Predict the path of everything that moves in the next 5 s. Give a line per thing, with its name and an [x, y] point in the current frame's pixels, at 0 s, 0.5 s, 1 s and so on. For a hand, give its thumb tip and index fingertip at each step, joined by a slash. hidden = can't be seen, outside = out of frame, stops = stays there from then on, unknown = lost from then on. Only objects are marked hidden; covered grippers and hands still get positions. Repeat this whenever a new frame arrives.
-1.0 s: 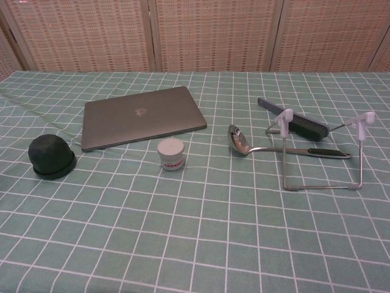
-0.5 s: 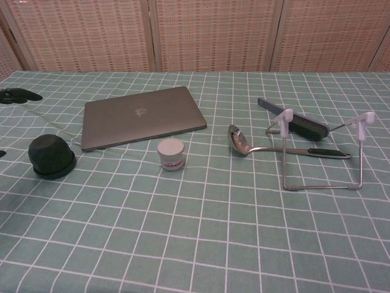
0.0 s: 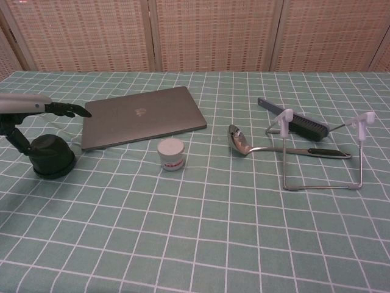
black dice cup: [51, 155] [51, 155] [51, 155] [48, 157] [44, 159] [39, 161] [36, 160] [38, 134] [40, 59] [49, 106] [22, 137]
black round base with dice: [55, 164] [55, 164] [54, 165] [52, 166] [48, 169] [42, 171] [40, 171] [48, 143] [63, 60] [67, 115] [27, 144]
left robot hand: [35, 155]/[91, 116] [35, 158]/[86, 128] [37, 166]/[78, 140] [34, 169]/[74, 148] [29, 173]/[67, 155] [24, 176]/[61, 159] [24, 175]/[59, 157] [30, 145]/[60, 126] [43, 56]/[44, 40] [46, 114]/[75, 93] [10, 152]/[49, 132]

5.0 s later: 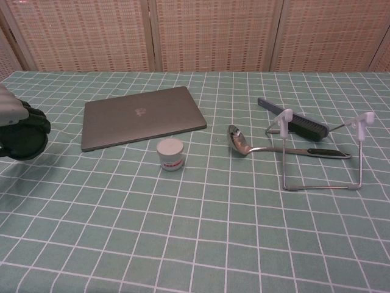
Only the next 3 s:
black dice cup: [22, 137] [25, 155] [35, 159] [37, 161] [38, 161] [37, 157] [33, 141]
black round base with dice: [27, 144] [30, 164] [42, 169] stops
left robot hand: [10, 152]/[49, 132] [15, 170]/[52, 149] [27, 174]/[63, 153] [26, 176]/[72, 148] [25, 174]/[71, 144] [24, 168]/[69, 139] [20, 151]/[56, 129]

